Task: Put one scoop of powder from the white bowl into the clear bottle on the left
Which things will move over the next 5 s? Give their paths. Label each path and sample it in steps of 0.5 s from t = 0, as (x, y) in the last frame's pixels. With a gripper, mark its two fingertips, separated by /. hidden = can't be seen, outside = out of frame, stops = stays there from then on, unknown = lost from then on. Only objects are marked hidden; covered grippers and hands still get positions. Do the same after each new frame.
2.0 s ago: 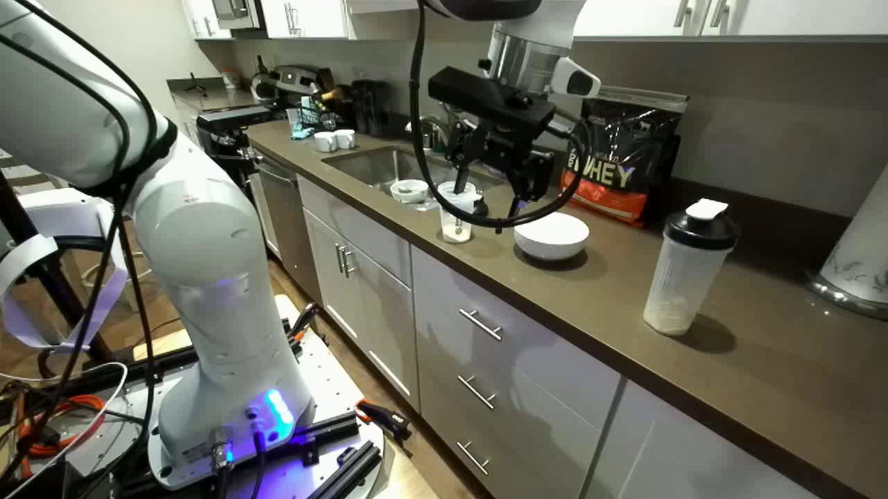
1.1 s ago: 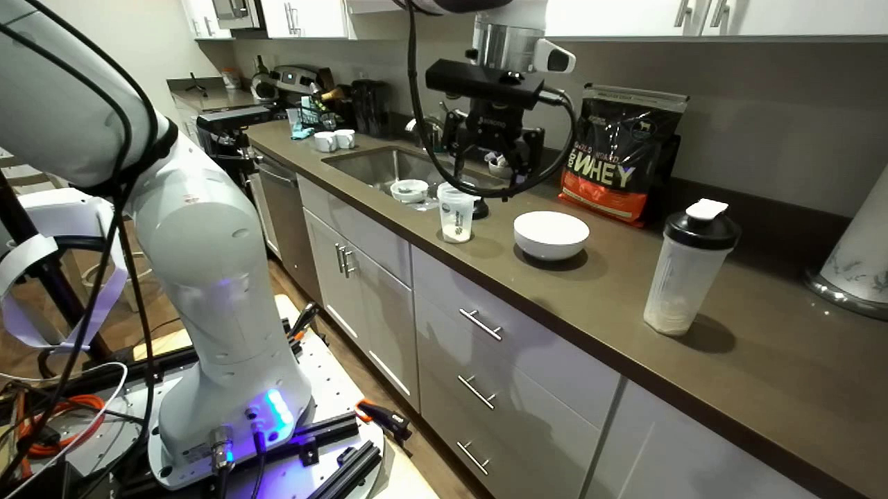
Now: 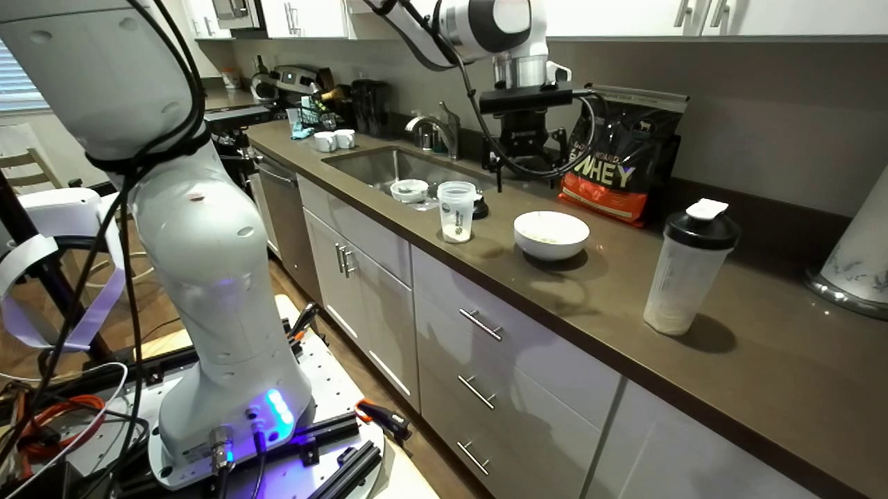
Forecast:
gripper: (550, 189)/(503, 192) (553, 196)/(508, 198) (550, 203)/(508, 204) (550, 214)/(517, 215) (553, 220)/(524, 221) (557, 220)/(521, 220) (558, 222)/(519, 222) (559, 232)/(526, 232) (559, 231)/(528, 233) (559, 226)/(530, 227) (553, 227)/(536, 228)

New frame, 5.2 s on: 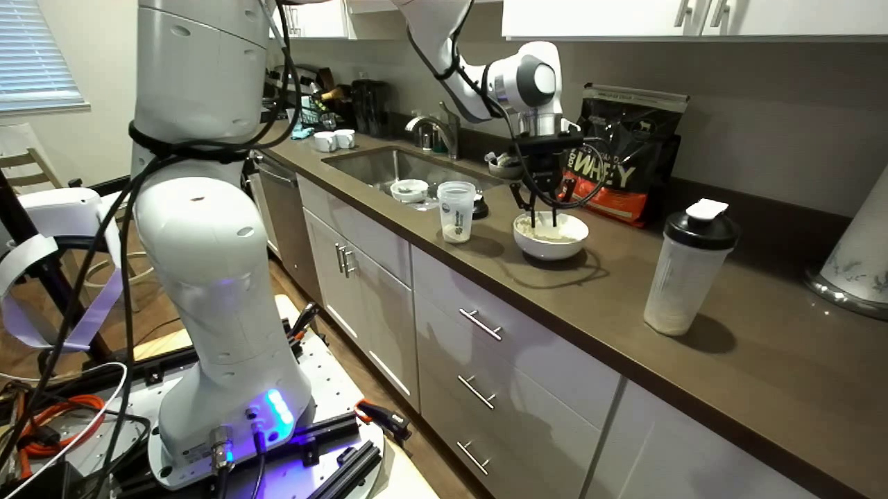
small plastic scoop: (548, 227) (548, 227) (547, 227) (548, 223) (551, 220) (555, 218) (562, 216) (568, 218) (574, 223) (570, 229) (560, 232)
gripper: (554, 226)/(535, 227) (554, 223)/(540, 224) (547, 224)/(545, 225) (547, 220)/(545, 220) (551, 215)/(548, 215) (555, 214)/(553, 214) (563, 211)/(561, 211) (570, 215)/(568, 216) (579, 220)/(577, 221) (575, 228)/(573, 229) (558, 235)/(556, 236)

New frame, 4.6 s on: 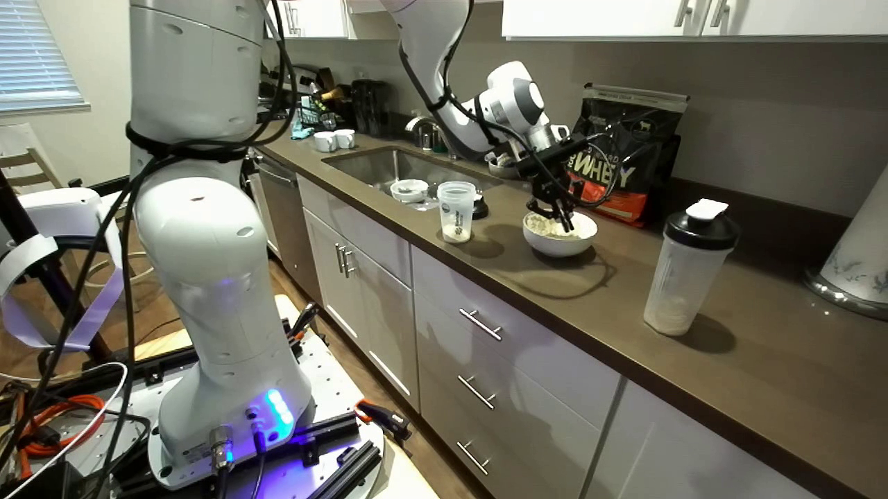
small plastic scoop: (569, 230) (557, 233) (556, 232) (555, 231) (553, 230) (551, 231) (554, 231) (556, 227) (558, 216) (556, 207) (551, 200)
gripper: (571, 230)/(570, 230) (556, 235)/(554, 236) (554, 235)/(552, 235) (554, 231)/(552, 231) (553, 229)/(551, 229) (549, 230)/(547, 230) (554, 228)/(552, 228) (556, 224)/(554, 224) (558, 212)/(555, 212) (554, 205)/(552, 205) (547, 201)/(545, 200)

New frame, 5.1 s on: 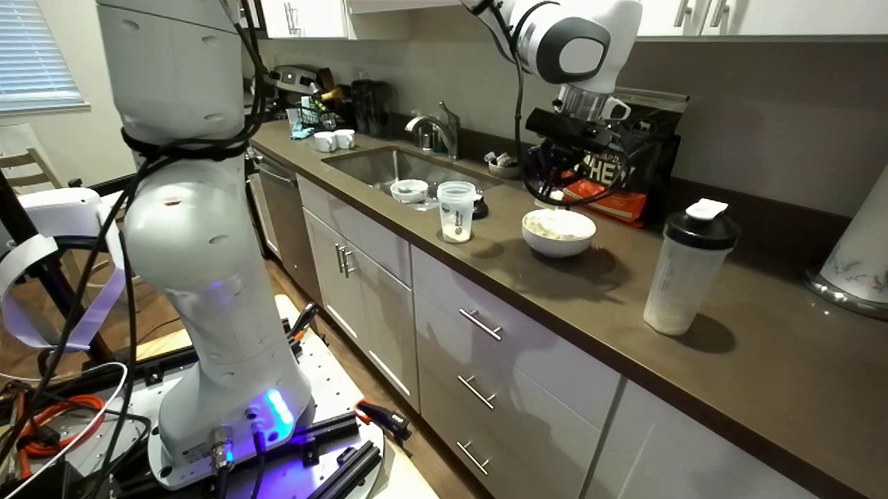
small plastic scoop: (549, 198) (533, 185) (518, 172) (502, 162) (481, 158) (469, 162) (475, 166) (476, 174) (476, 180) stops
gripper: (545, 200)/(543, 199) (530, 186)/(528, 185) (518, 171)/(516, 170) (503, 159)/(501, 158) (478, 155)/(476, 154) (466, 162)/(465, 161) (475, 165)/(473, 165) (472, 173)/(470, 172) (475, 179)/(473, 179) stops

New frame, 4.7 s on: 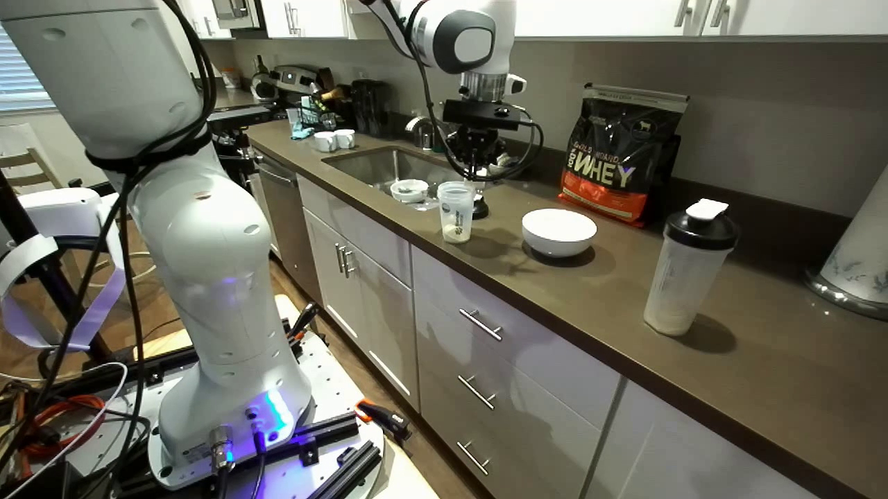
gripper: (473, 180)/(471, 179) (470, 180)/(468, 180) (471, 181)/(469, 181) (473, 181)/(471, 181) (473, 174)/(471, 174) (471, 172)/(469, 172) (468, 177)/(466, 177) (458, 179)/(456, 179) (458, 172)/(456, 172) (465, 178)/(463, 179) (491, 178)/(489, 178)

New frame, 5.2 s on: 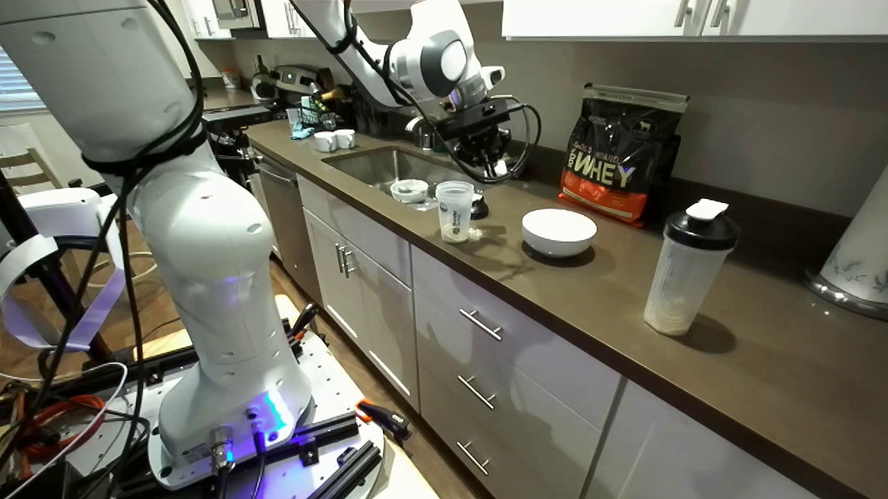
small plastic scoop: (494, 172) (493, 171) (492, 170) (490, 169) (484, 166) (479, 167) (477, 170) (474, 170) (469, 168) stops
gripper: (494, 176)/(492, 177) (490, 176)/(489, 176) (492, 172)/(490, 172) (490, 168)/(488, 168) (484, 165)/(482, 165) (478, 167)/(476, 167) (476, 171)/(474, 171) (474, 169)/(472, 169) (469, 168)/(467, 168) stops

